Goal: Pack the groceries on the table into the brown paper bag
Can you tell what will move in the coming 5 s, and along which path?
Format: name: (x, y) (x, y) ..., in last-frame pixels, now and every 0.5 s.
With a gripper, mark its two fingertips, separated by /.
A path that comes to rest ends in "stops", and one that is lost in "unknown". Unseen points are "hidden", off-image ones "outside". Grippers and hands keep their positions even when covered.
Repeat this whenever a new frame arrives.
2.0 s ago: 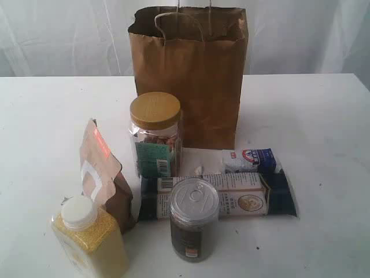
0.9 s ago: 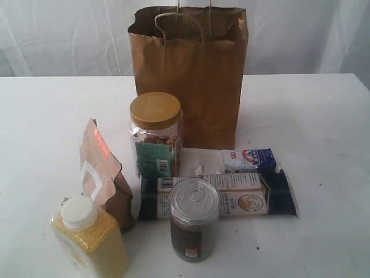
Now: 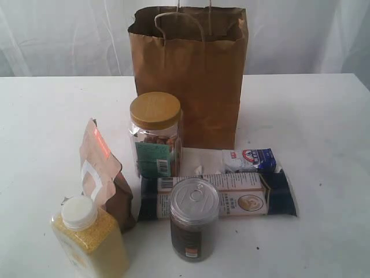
dark can with silver pull-tab lid: (194, 219) (194, 219) (194, 219) (195, 218) (195, 217) (167, 153) (130, 29) hidden (155, 24) (153, 32) hidden
robot's right gripper: outside (369, 135)/(369, 135) (217, 199)/(242, 156) (186, 223)/(206, 172) (181, 228)/(198, 187) (156, 163)/(187, 129) outside outside outside/(188, 1) (142, 8)/(183, 8) (147, 5)/(189, 2)

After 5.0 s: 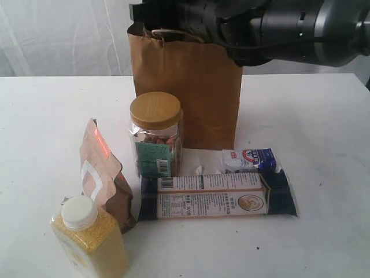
robot's right gripper: (147, 5)/(189, 2) (148, 5)/(189, 2) (143, 8)/(184, 6) (146, 0)/outside outside outside outside (344, 150)/(344, 150) (162, 255)/(162, 255) (138, 250)/(163, 192) (129, 263)/(155, 198)

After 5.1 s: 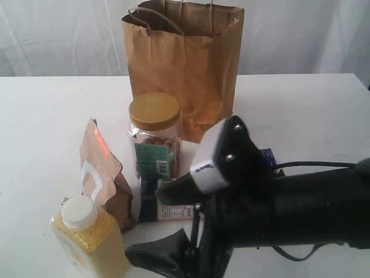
yellow grain bottle with white cap: (91, 240) (91, 240) (91, 239) (86, 234) (73, 223) (61, 210) (98, 53) hidden hidden hidden hidden
robot's right gripper: (127, 261)/(154, 201) (79, 277)/(113, 223) (79, 256)/(111, 225) (61, 271)/(93, 242) (36, 240)/(74, 208) (19, 217)/(57, 177) outside outside outside outside outside

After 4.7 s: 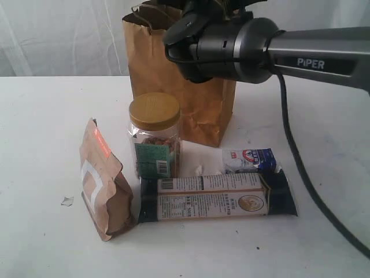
brown paper bag with handles: (183, 74) (183, 74) (184, 74) (186, 74) (189, 75) (192, 75) stops
robot's right gripper: outside outside (199, 23)/(228, 19) (201, 24)/(230, 18) (214, 29)/(244, 25) (207, 23)/(248, 17) (196, 16)/(238, 11) (186, 8)/outside (106, 73)/(144, 35) (78, 134)/(113, 94) outside/(16, 129)

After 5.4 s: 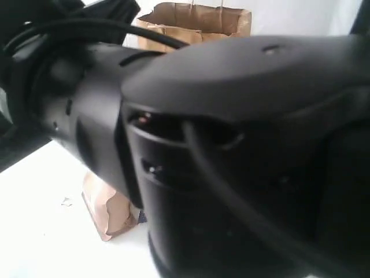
robot's right gripper: outside/(35, 39) outside/(5, 23) (114, 126)/(167, 100) (145, 182)/(195, 168) (138, 180)/(183, 174) (114, 185)/(155, 170) (112, 197)/(155, 180) (107, 179)/(146, 155) (94, 194)/(133, 172) (143, 127)/(183, 106) (120, 172)/(156, 166)

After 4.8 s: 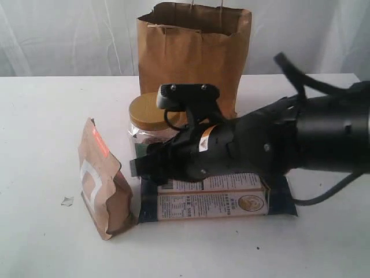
brown pouch with orange label: (104, 181) (86, 193) (46, 225) (43, 226) (41, 227) stops
robot's right gripper: (145, 167)/(181, 160) (90, 176)/(127, 171) (89, 203)/(126, 194) (92, 204)/(126, 201) (99, 213)/(121, 203) (82, 213)/(95, 191) (93, 171)/(106, 165) (104, 189)/(135, 178) (87, 199)/(146, 176) (129, 180)/(183, 159) (126, 168)/(179, 156)

